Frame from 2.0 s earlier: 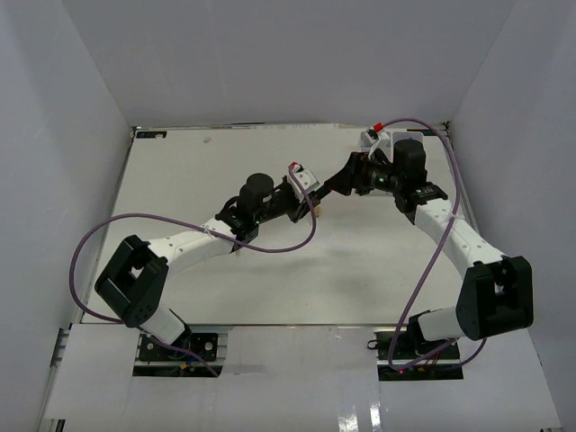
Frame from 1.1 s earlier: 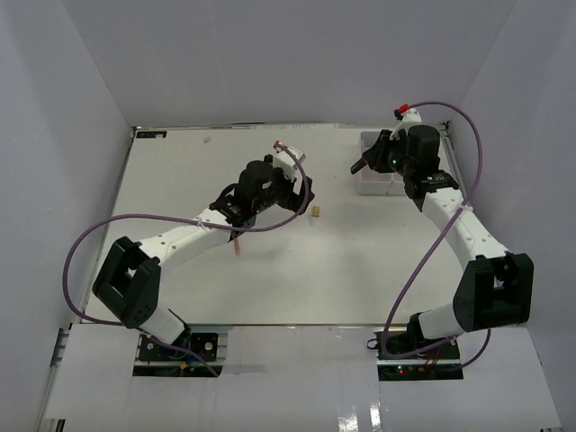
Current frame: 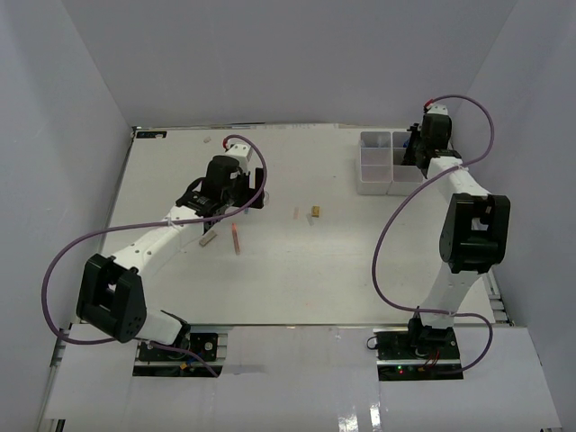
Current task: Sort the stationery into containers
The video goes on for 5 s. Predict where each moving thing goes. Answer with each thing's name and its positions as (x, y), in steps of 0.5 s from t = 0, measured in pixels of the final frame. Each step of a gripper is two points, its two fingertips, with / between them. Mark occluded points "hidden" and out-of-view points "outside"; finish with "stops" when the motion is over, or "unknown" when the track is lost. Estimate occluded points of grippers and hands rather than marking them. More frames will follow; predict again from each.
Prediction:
slim orange pen: (236, 239) (236, 239) (236, 239) (236, 239) (236, 239) (247, 228) (276, 196) (287, 202) (288, 203) (287, 205) (284, 207)
robot's left gripper: (235, 190)/(262, 194) (233, 195)/(261, 199) (221, 214)/(249, 212) (218, 248)/(238, 244) (234, 246)/(239, 245) (246, 241)/(248, 240) (274, 207)/(275, 208) (283, 213)/(284, 215) (285, 214)/(286, 216) (287, 212)/(294, 226) (292, 215)/(294, 220)
robot's right gripper: (408, 150)/(413, 151) (399, 148)/(425, 154) (391, 161)/(419, 164) (365, 198)/(390, 198) (363, 198)/(389, 197) (345, 205)/(369, 199) (303, 217)/(318, 203) (283, 209)/(291, 198) (282, 202)/(283, 200) (281, 202)/(282, 199) (277, 207)/(278, 204)

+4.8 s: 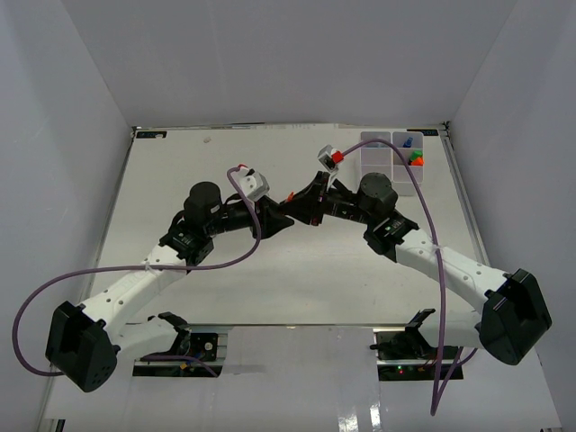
slim orange pen: (284, 207) (284, 207) (281, 200) (244, 183) (222, 178) (221, 178) (224, 177) (234, 178) (254, 188) (273, 206) (274, 207)
translucent orange pen cap: hidden hidden hidden (296, 212) (296, 212) (296, 212) (296, 212) (299, 206) (303, 169) (295, 179) (289, 175)
robot's left gripper: (291, 212)/(295, 221) (293, 217)/(294, 219) (287, 211)/(288, 212) (247, 195)/(249, 195) (225, 187)/(227, 188) (225, 187)/(227, 187) (229, 188)/(231, 188) (235, 188)/(238, 188) (267, 202)/(268, 204) (283, 220)/(283, 222) (283, 219)/(283, 221)
robot's right gripper: (277, 206)/(278, 204) (277, 206)/(278, 204) (281, 209)/(296, 193) (281, 188)/(307, 178) (285, 203)/(304, 200) (286, 205)/(299, 204) (292, 209)/(300, 208) (294, 208)/(296, 208) (305, 154)/(308, 153) (293, 171)/(295, 170) (288, 171)/(289, 169)

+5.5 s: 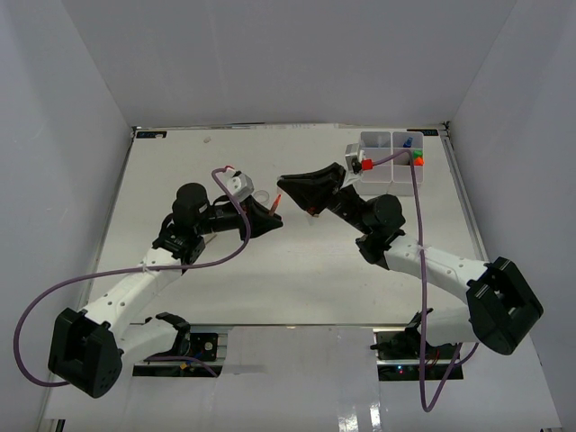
slim orange pen: (273, 209) (272, 206) (272, 202) (272, 200) stops
robot's left gripper: (282, 220)/(283, 223) (282, 219)/(282, 221) (283, 214)/(283, 217) (284, 210)/(285, 213) (285, 207)/(286, 209) (285, 208)/(286, 211) (284, 212)/(285, 215) (283, 211)/(284, 213) stops
robot's right gripper: (278, 179)/(279, 176) (278, 180)/(279, 177) (276, 180)/(277, 177) (273, 178)/(275, 175) (272, 185)/(277, 173) (281, 191)/(295, 167) (272, 167)/(291, 148) (265, 179)/(280, 167) (264, 178)/(272, 172) (265, 179)/(267, 177) (264, 177)/(267, 175)

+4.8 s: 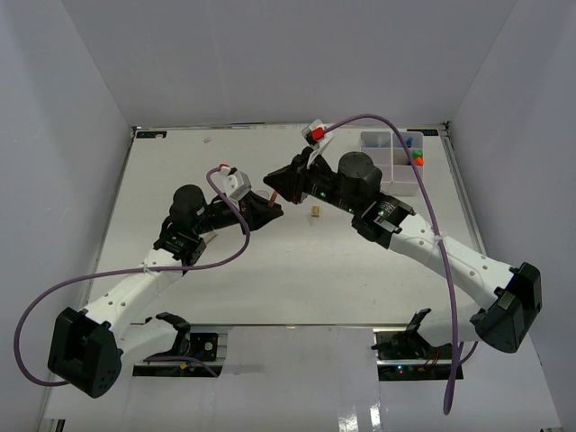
slim orange pen: (273, 199) (272, 194) (272, 189) (271, 186) (271, 184) (272, 181) (273, 182) (275, 185) (279, 199) (315, 205) (357, 179)
robot's left gripper: (283, 209)/(284, 211) (283, 201)/(284, 203) (282, 196)/(284, 198) (280, 195)/(281, 197) (280, 192)/(282, 194) (279, 188)/(281, 190) (279, 188)/(281, 190) (283, 188)/(284, 190) (283, 205)/(286, 211) (271, 200)/(285, 224) (240, 199)/(264, 206)
robot's right gripper: (265, 178)/(267, 176) (263, 173)/(265, 171) (262, 170)/(264, 168) (260, 173)/(262, 171) (261, 170)/(263, 168) (261, 167)/(264, 165) (262, 169)/(264, 167) (265, 167)/(268, 164) (268, 188)/(270, 187) (303, 184)/(307, 183) (376, 139)/(379, 139)

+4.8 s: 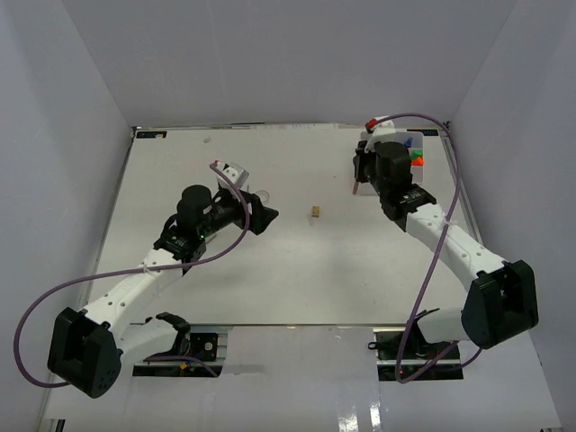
slim orange pen: (357, 179) hidden hidden hidden (367, 162) (367, 162) (367, 162) (367, 162) (367, 162) hidden hidden
slim blue pen: (247, 199) hidden hidden (247, 199) (247, 199) (247, 199) (247, 199) hidden hidden (274, 183) (279, 194)
robot's left gripper: (256, 197)/(277, 211) (236, 199)/(261, 205) (234, 199)/(259, 203) (231, 198)/(256, 202) (224, 200)/(250, 202) (225, 198)/(246, 198) (240, 204)/(256, 206) (245, 208)/(248, 208) (244, 209)/(245, 209) (269, 199)/(270, 200) (274, 207)/(275, 208)
robot's right gripper: (354, 159)/(357, 158) (376, 139)/(380, 138) (375, 128)/(378, 127) (366, 137)/(372, 135) (359, 136)/(388, 130) (369, 172)/(398, 170) (363, 193)/(390, 191) (363, 195)/(389, 193) (344, 203)/(366, 196) (299, 200)/(316, 184) (273, 195)/(285, 183)

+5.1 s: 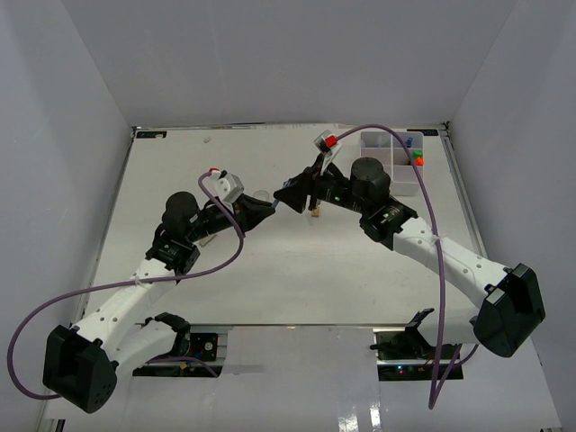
slim blue pen: (280, 196) (279, 196) (280, 198) (279, 198) (273, 195) (257, 186) (243, 180) (241, 179) (240, 178) (240, 178) (246, 182)
translucent blue pen cap: (311, 220) (311, 220) (311, 220) (311, 220) (311, 220) (311, 220) (311, 220) (311, 220) (311, 220) (309, 212) (304, 177)
robot's left gripper: (274, 207)/(275, 208) (274, 206)/(278, 213) (281, 203)/(286, 215) (286, 209)/(287, 213) (287, 209)/(287, 211) (278, 202)/(280, 204) (250, 192)/(253, 192) (245, 188)/(247, 189) (245, 189)/(247, 190) stops
robot's right gripper: (274, 193)/(283, 183) (275, 191)/(276, 189) (273, 195)/(274, 193) (271, 196)/(272, 195) (271, 195)/(272, 193) (292, 190)/(312, 172) (308, 211)/(324, 204) (302, 211)/(310, 207) (305, 217)/(311, 214) (305, 217)/(311, 215) (303, 211)/(304, 210)

